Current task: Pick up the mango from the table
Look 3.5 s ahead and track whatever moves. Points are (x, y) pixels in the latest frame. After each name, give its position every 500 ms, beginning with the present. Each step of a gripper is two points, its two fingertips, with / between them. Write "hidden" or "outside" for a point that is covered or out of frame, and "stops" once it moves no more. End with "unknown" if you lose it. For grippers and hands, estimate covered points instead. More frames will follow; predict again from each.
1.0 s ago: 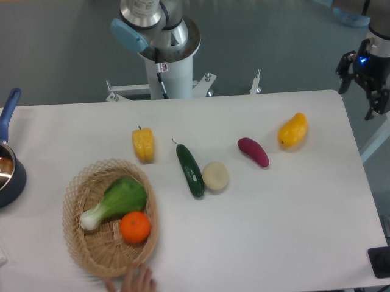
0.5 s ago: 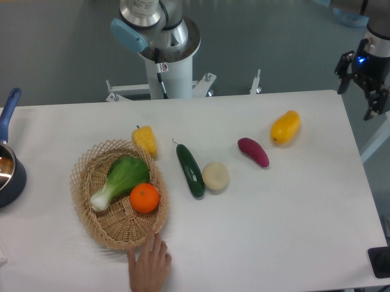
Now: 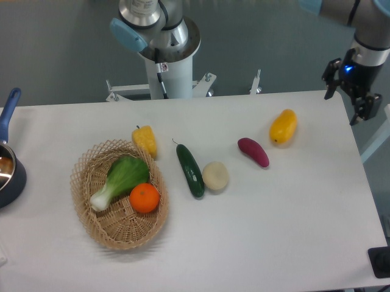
yellow mango: (283, 127) (287, 128) (288, 128) (288, 128) (287, 128) (286, 129) (288, 137) (292, 150)
gripper: (352, 123)/(328, 99) (309, 121)/(290, 97) (310, 129)/(286, 110) (309, 132)/(284, 115) (300, 135)/(276, 118) (298, 136)/(275, 119) (291, 134)/(282, 127) (301, 136)/(295, 131)

